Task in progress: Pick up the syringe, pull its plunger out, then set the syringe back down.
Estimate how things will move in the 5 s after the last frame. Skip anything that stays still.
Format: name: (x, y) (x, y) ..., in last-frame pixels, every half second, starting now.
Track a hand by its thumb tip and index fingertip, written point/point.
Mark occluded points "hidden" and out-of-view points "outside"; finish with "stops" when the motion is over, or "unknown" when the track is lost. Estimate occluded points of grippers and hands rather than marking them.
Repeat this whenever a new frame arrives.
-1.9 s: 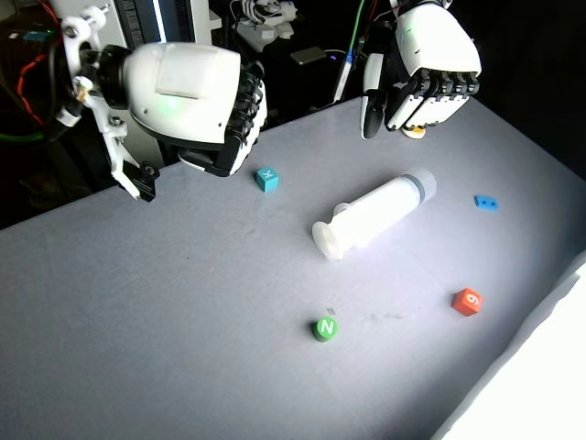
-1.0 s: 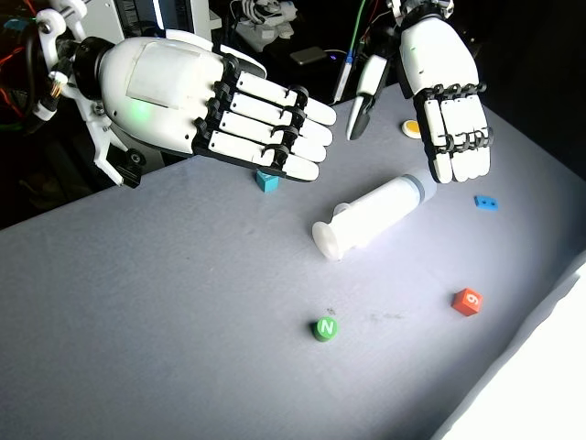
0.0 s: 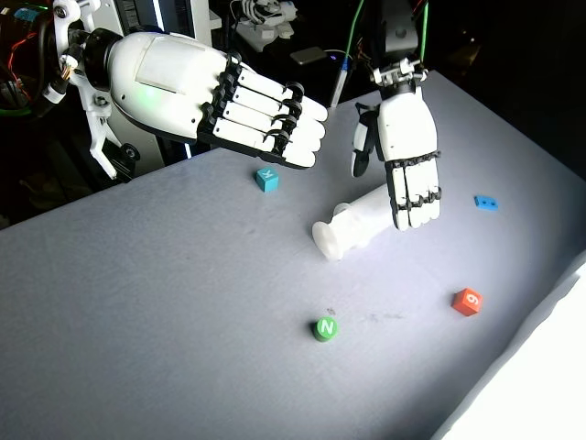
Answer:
large translucent syringe: (374, 214) (373, 213) (372, 212) (370, 211) (365, 206) (353, 199) (369, 191) (372, 178) (375, 165) (377, 160) (377, 160)
left robot hand: (256, 81)/(327, 115) (268, 86)/(339, 122) (279, 91)/(352, 128) (295, 83)/(372, 117) (304, 82)/(380, 115) (312, 99)/(385, 144) (319, 102)/(393, 159) (317, 131)/(399, 178) (316, 160)/(405, 198) (317, 172)/(400, 205) (318, 173)/(388, 203)
right robot hand: (356, 176)/(402, 229) (355, 188)/(399, 237) (354, 201)/(396, 245) (353, 202)/(394, 245) (345, 199)/(381, 230) (338, 194)/(362, 227) (353, 170)/(380, 221) (355, 161)/(389, 211) (357, 152)/(398, 202) stops

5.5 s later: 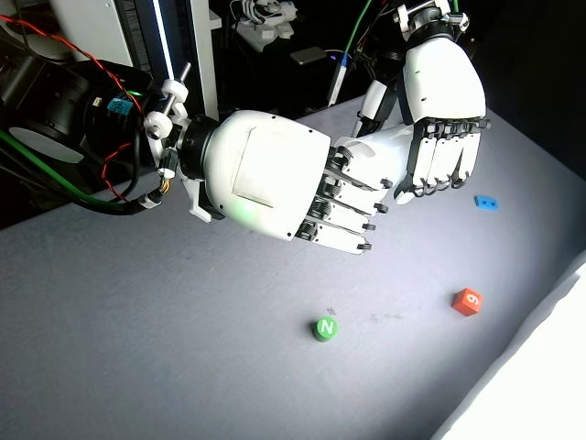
large translucent syringe: (377, 160) (372, 159) (368, 161) (364, 162) (359, 165) (355, 167) (352, 169) (349, 173) stops
left robot hand: (319, 174)/(376, 201) (309, 174)/(368, 201) (301, 178)/(359, 203) (288, 181)/(347, 208) (277, 185)/(337, 213) (271, 188)/(331, 216) (261, 190)/(322, 221) (256, 193)/(318, 226) (254, 194)/(320, 235) (267, 188)/(348, 259) (279, 182)/(375, 283)

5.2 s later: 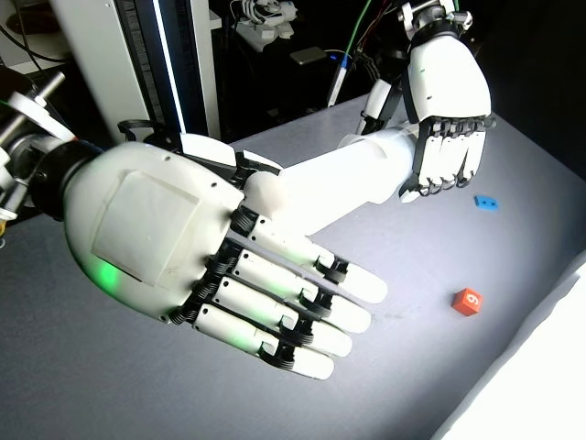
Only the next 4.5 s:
large translucent syringe: (348, 174) (347, 188) (342, 199) (329, 206) (328, 210) (328, 214) (329, 214) (333, 216) stops
left robot hand: (284, 180)/(385, 292) (287, 115)/(380, 273) (291, 95)/(384, 254) (286, 99)/(378, 241) (285, 104)/(377, 238) (284, 110)/(376, 236) (287, 110)/(379, 234) (287, 112)/(381, 234) (275, 120)/(364, 256) (262, 127)/(347, 278)
right robot hand: (360, 147)/(405, 201) (363, 156)/(407, 203) (363, 163)/(404, 208) (347, 174)/(380, 214) (341, 182)/(378, 221) (335, 191)/(376, 228) (335, 191)/(376, 228) (335, 194)/(384, 233) (345, 182)/(402, 228) (354, 170)/(420, 224)

